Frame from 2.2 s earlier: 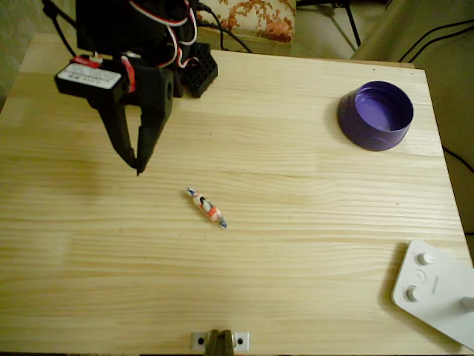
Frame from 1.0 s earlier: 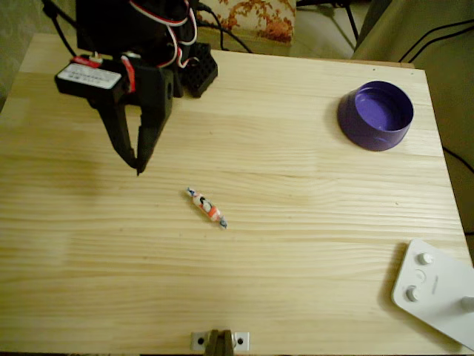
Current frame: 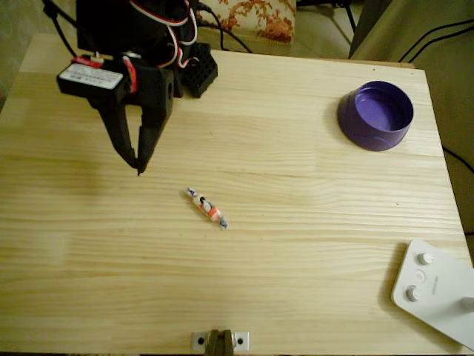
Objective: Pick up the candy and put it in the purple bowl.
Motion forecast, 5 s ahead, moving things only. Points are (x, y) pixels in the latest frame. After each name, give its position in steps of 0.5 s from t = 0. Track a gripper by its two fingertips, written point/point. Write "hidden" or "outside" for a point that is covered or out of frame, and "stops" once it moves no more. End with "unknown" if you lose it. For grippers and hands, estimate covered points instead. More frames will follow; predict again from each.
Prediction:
gripper: (130, 172)/(130, 172) (130, 172)/(130, 172) (130, 173)/(130, 173) (119, 163)/(119, 163) (161, 183)/(161, 183) (182, 185)/(204, 168) (197, 189)/(231, 168) (213, 191)/(243, 169) (220, 187)/(248, 166) (214, 194)/(241, 174) (210, 207)/(234, 189)

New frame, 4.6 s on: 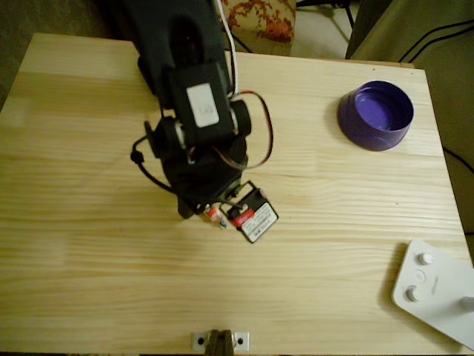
wrapped candy: (207, 208) hidden hidden hidden hidden (220, 98) hidden hidden (387, 35) (402, 55) (397, 75)
gripper: (212, 198)/(240, 178) (210, 207)/(230, 192) (212, 208)/(219, 202) (207, 216)/(216, 211) (198, 198)/(209, 194) (197, 126)/(214, 122) outside (360, 21)/(362, 12) (390, 46)/(389, 38) (407, 77)/(405, 70) (403, 83)/(400, 76)

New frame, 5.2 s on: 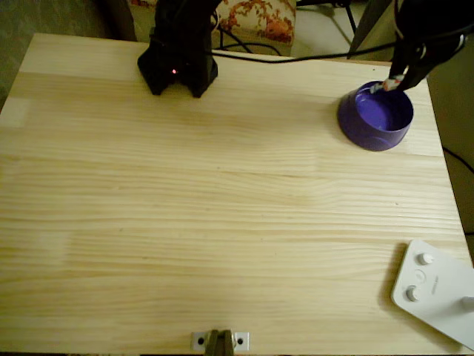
wrapped candy: (395, 82) (386, 97) (377, 112) stops
gripper: (400, 88)/(398, 81) (400, 96)/(397, 89) (399, 96)/(395, 82) (398, 99)/(395, 89) (387, 91)/(387, 91) (318, 97)/(318, 97) (190, 138)/(190, 138) (134, 149)/(134, 149) (138, 164)/(138, 164) (143, 167)/(143, 167) (145, 167)/(145, 167)

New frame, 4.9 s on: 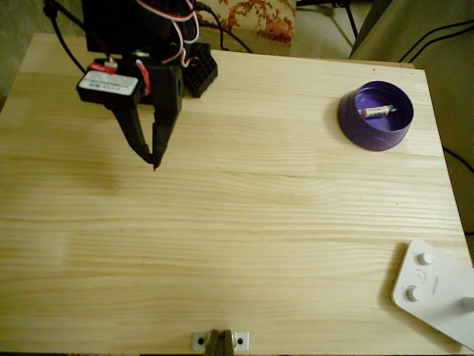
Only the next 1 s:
gripper: (145, 167)/(145, 167) (156, 169)/(156, 169) (159, 170)/(159, 170)

